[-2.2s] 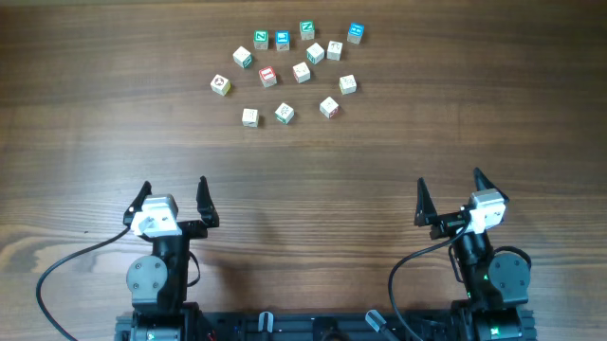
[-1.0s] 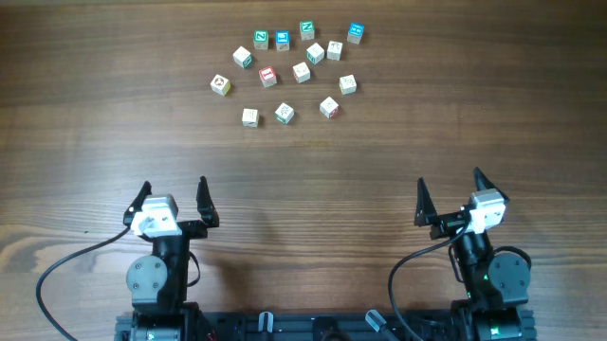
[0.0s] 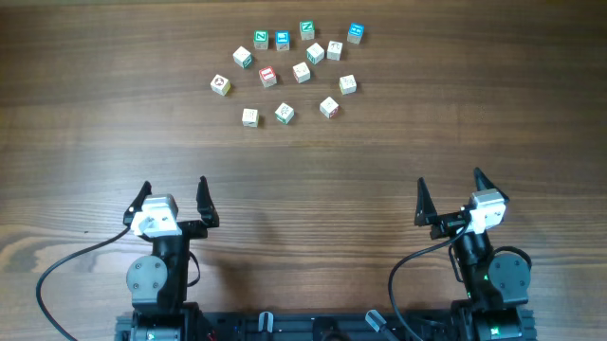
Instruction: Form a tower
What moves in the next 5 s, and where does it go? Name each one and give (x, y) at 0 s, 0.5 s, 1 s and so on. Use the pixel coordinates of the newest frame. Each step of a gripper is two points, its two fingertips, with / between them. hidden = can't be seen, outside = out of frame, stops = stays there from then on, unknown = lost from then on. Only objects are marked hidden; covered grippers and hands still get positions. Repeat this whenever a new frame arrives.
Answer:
robot's right gripper: (421, 180)/(473, 169) (420, 180)/(470, 169) (421, 179)/(472, 168) (443, 168)/(499, 157) (436, 110)/(494, 100) (419, 75)/(453, 79) (402, 77)/(429, 78) (355, 26)/(397, 25) (333, 43)/(371, 42) (283, 80)/(318, 76) (289, 71)/(317, 64)

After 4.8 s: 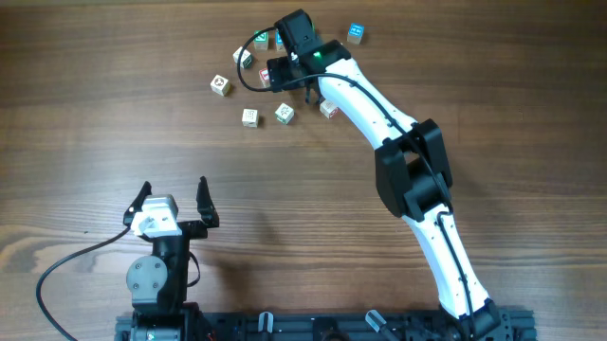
white letter block with red side: hidden hidden hidden (355, 116) (334, 180) (340, 179) (344, 181) stops
robot's right gripper: (277, 75)/(317, 67) (297, 68)/(310, 65) (300, 53)/(312, 50) (343, 107)/(358, 105) (327, 175)/(340, 175) (327, 174)/(355, 173) (334, 182)/(356, 181) (322, 180)/(363, 176) (314, 79)/(363, 71) (342, 70)/(343, 70) (319, 100)/(349, 97)

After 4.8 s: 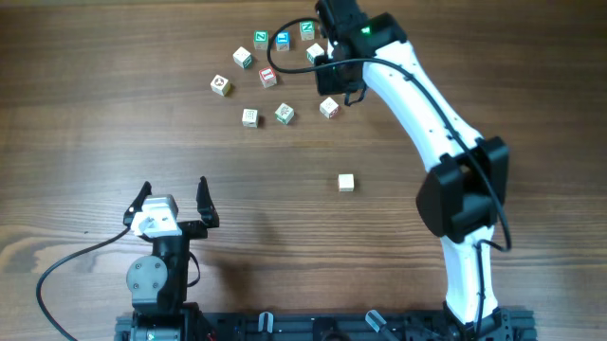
robot's right gripper: (332, 85)/(333, 85) (315, 104)/(347, 100) (311, 110)/(335, 108) (313, 102)/(336, 100) (319, 106)/(338, 104) (323, 111)/(338, 109) (322, 109)/(338, 108) (322, 109)/(337, 108) (321, 109)/(338, 107) (319, 107)/(338, 106) (323, 113)/(342, 112)

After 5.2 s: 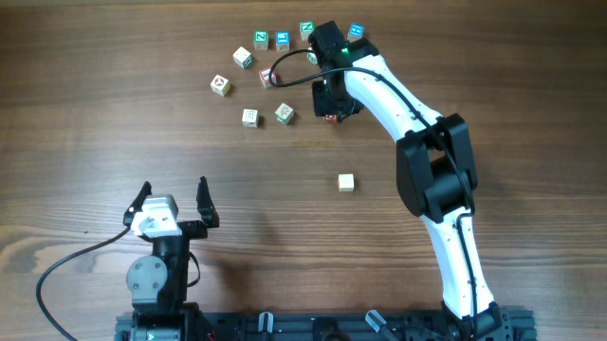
white block with red letter: (330, 111) (331, 111) (340, 97) (364, 125) (366, 147) (354, 158) (349, 167) (345, 176) (344, 176) (345, 176) hidden
robot's right gripper: (322, 110)/(341, 109) (324, 109)/(339, 108) (335, 94)/(347, 93) (357, 122)/(370, 121) (364, 141)/(378, 140) (340, 163)/(352, 161) (336, 177)/(348, 175) (340, 177)/(352, 176) stops

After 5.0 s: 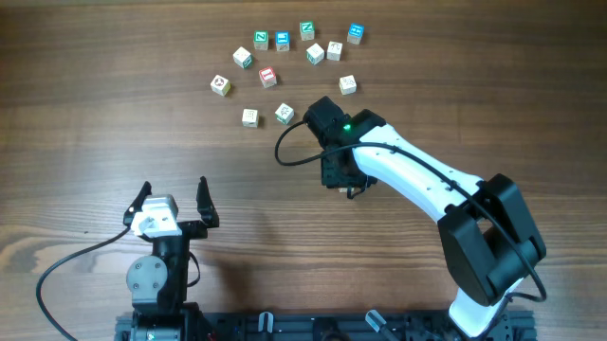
robot's right gripper: (338, 180)/(354, 180) (338, 181)/(353, 180) (334, 180)/(356, 178) (334, 181)/(356, 178) (330, 181)/(362, 175) (335, 184)/(357, 179) (339, 185)/(353, 182) (315, 163)/(354, 152) (287, 57)/(336, 49) (278, 88)/(325, 81) (277, 91)/(323, 86)

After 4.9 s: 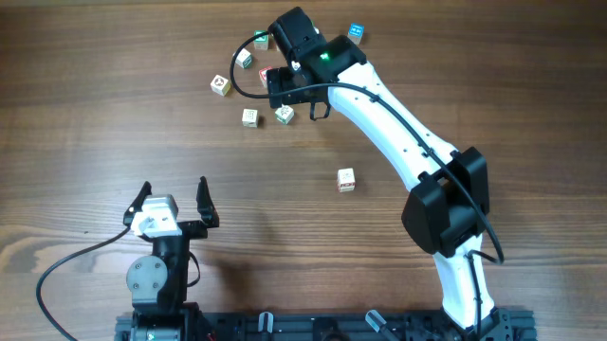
white block with green letter: (285, 114) (285, 114) hidden hidden hidden hidden hidden hidden hidden (294, 156) (294, 156)
robot's right gripper: (278, 92)/(323, 86) (277, 97)/(321, 92) (282, 117)/(322, 113) (271, 116)/(305, 100) (272, 115)/(293, 98) (279, 118)/(289, 110) (295, 138)/(304, 134) (286, 158)/(296, 152) (279, 160)/(303, 148) (268, 142)/(304, 131) (273, 142)/(301, 133)

